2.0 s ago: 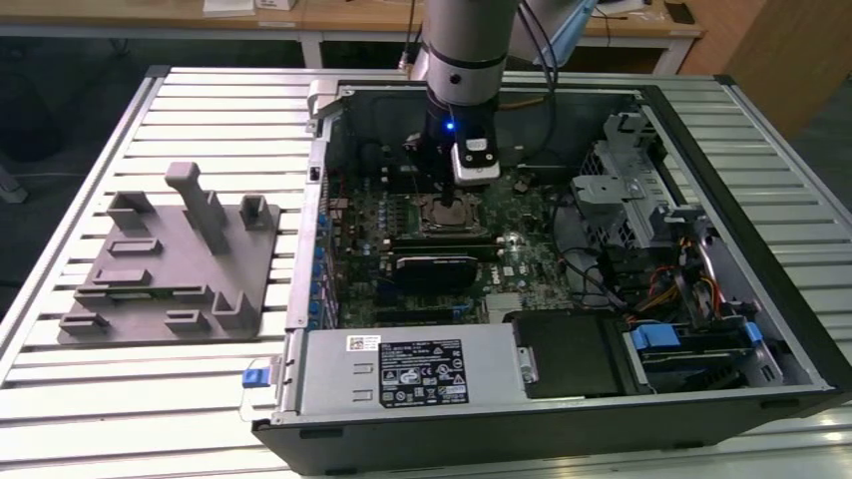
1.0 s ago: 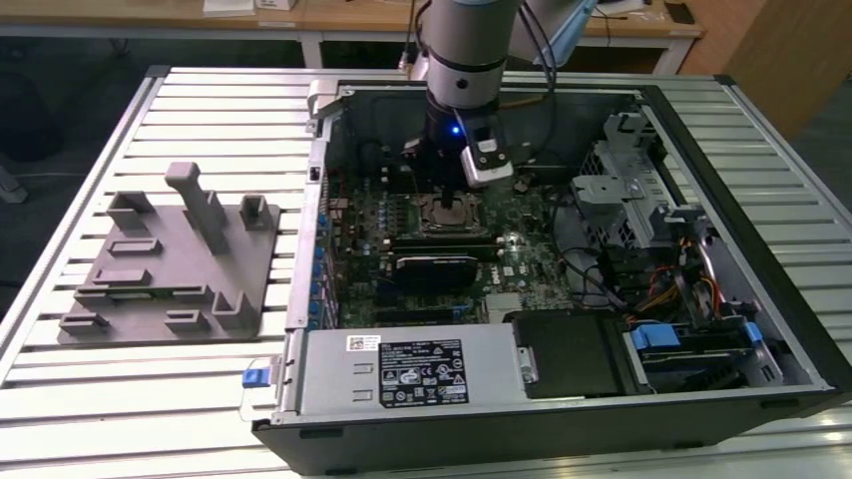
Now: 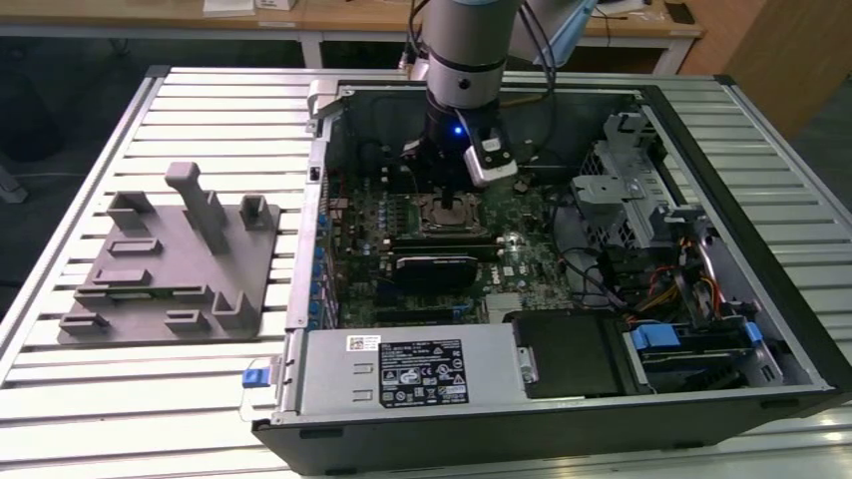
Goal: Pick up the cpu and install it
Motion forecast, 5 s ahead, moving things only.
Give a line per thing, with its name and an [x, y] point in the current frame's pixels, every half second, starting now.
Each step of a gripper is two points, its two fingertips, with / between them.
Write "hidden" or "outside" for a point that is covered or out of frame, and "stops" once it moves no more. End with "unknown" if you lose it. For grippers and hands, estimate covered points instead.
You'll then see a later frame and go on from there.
gripper: [446, 209]/[446, 209] [447, 205]/[447, 205] [448, 201]/[448, 201] [448, 201]/[448, 200] [448, 201]/[448, 200] [446, 201]/[446, 201] [441, 201]/[440, 201] [433, 201]/[433, 201] [425, 201]/[424, 201] [416, 201]/[416, 201] [407, 201]/[407, 201]

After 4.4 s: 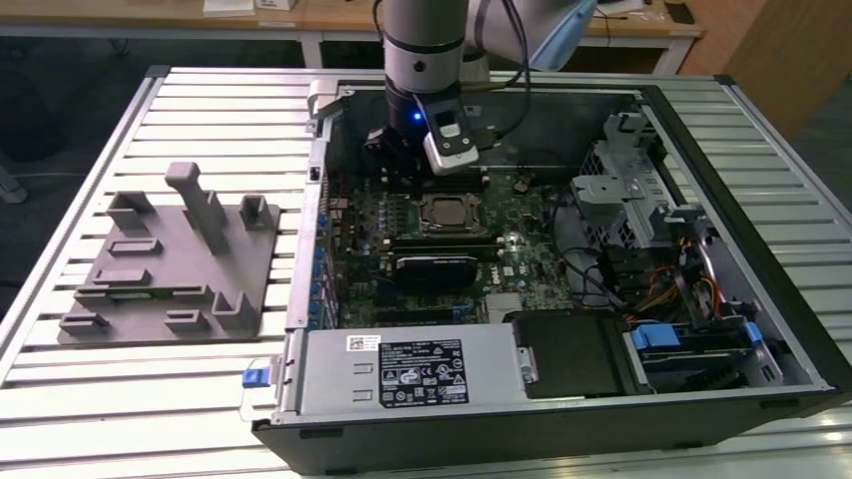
gripper: [418, 201]/[418, 201] [409, 201]/[409, 201] [405, 199]/[405, 199] [405, 197]/[405, 197] [406, 194]/[405, 194] [406, 192]/[405, 192] [403, 190]/[403, 190] [402, 182]/[401, 182] [400, 175]/[400, 175] [400, 174]/[400, 174] [407, 174]/[407, 174]

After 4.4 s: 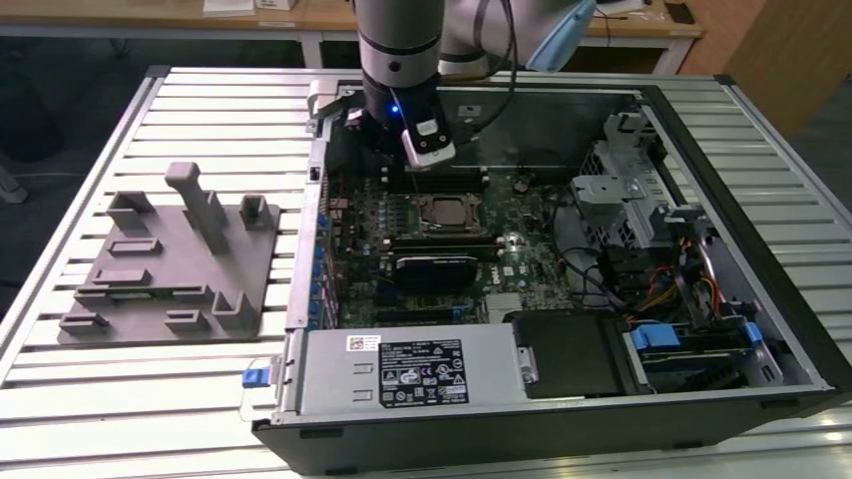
metal CPU socket lever: [415, 182] [421, 184] [426, 185] [431, 186] [436, 187] stops
gripper: [400, 174]/[400, 174] [405, 174]/[404, 174] [417, 174]/[417, 174] [431, 174]/[431, 174] [444, 174]/[444, 174] [453, 174]/[452, 174] [453, 174]/[453, 174] [454, 177]/[453, 177] stops

